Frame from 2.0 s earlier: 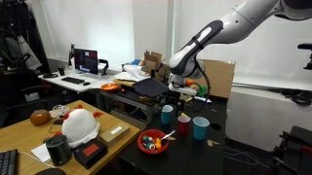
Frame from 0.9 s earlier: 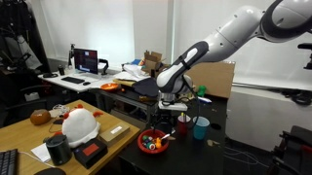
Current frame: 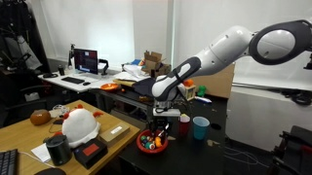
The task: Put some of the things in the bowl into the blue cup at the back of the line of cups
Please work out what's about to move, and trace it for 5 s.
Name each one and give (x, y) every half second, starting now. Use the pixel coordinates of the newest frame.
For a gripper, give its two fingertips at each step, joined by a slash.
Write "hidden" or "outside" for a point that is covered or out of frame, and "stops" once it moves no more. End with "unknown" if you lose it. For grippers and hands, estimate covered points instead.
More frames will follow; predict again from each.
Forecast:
metal spoon: (159, 136) (154, 133) stops
small black toy: (154, 139) (155, 137) (156, 136) (156, 132) (156, 120) (163, 108) (165, 104) (166, 106) (167, 108) stops
gripper: (164, 139)/(154, 139) (159, 136)/(159, 136) (160, 133)/(160, 133) (160, 129)/(160, 129) (161, 118)/(161, 118) (167, 106)/(167, 106) (171, 102)/(171, 102) (171, 104)/(170, 104) (172, 104)/(172, 104) (173, 105)/(169, 105) (173, 104)/(161, 103)

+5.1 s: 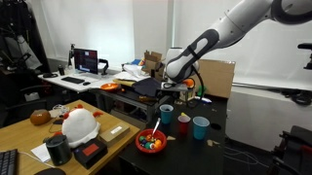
red bowl: (151, 141) (151, 141) (151, 141) (151, 141) (150, 141) (149, 141) (152, 139) (154, 138) (156, 139) (160, 139) (160, 139)
metal spoon: (154, 131) (154, 131) (154, 131) (154, 131) (154, 131) (155, 131) (157, 131) (160, 131) (161, 131) (164, 131) (164, 131)
small orange toy: (158, 143) (158, 143) (158, 143) (157, 143) (156, 143) (155, 142) (157, 142) (161, 141) (163, 141) (167, 140) (167, 140)
teal and white toy: (150, 145) (150, 145) (150, 145) (149, 145) (148, 145) (148, 145) (150, 143) (153, 142) (156, 143) (159, 143) (159, 143)
gripper: (172, 103)/(159, 103) (172, 112)/(158, 111) (173, 129)/(158, 131) (176, 139)/(162, 143) (173, 138)/(158, 140) (175, 136)/(160, 138) (177, 137)/(162, 139) (180, 137)/(166, 139) (183, 133)/(169, 136) (187, 131)/(173, 134) (180, 130)/(166, 132)

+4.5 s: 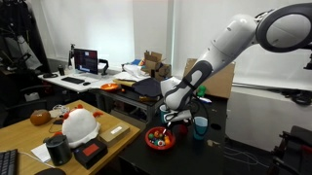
small orange toy: (167, 140) (167, 140) (167, 140) (167, 140) (167, 140) (167, 139) (166, 139) (165, 132) (164, 124) (165, 112) (166, 102)
gripper: (187, 131)/(173, 134) (180, 130)/(165, 132) (178, 134)/(163, 136) (175, 135)/(161, 136) (174, 135)/(164, 136) (169, 134)/(165, 135) (167, 134)/(166, 134) (167, 131)/(165, 131) (166, 120)/(164, 120) (166, 107)/(164, 107) (169, 98)/(168, 98)

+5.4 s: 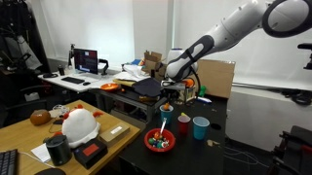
gripper: (169, 102)/(168, 102) (166, 104)/(165, 104) (167, 101)/(166, 100) (169, 99)/(168, 98) (171, 103)/(164, 100) (169, 108)/(157, 104) (169, 119)/(156, 116) (171, 128)/(156, 126) (171, 136)/(156, 136) (172, 137)/(157, 138) (170, 140)/(155, 141)

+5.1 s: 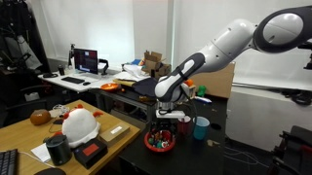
teal and white toy: (162, 144) (162, 144) (159, 144) (156, 144) (155, 137) (156, 124) (159, 114) (161, 103) (167, 100) (170, 107) (168, 107)
gripper: (170, 141)/(155, 142) (168, 147)/(156, 147) (163, 148)/(160, 148) (161, 147)/(160, 147) (160, 139)/(159, 139) (160, 127)/(159, 126) (159, 111)/(158, 111) (164, 104)/(163, 104) (171, 103)/(170, 103) (173, 109)/(172, 108) (172, 111)/(171, 110)

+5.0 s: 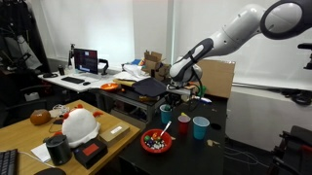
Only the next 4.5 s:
gripper: (172, 111)/(171, 110) (171, 108)/(170, 108) (172, 106)/(167, 105) (175, 107)/(163, 104) (172, 111)/(159, 108) (180, 112)/(166, 112) (189, 98)/(176, 99) (196, 83)/(186, 86) (217, 67)/(214, 67) (248, 58)/(255, 54)

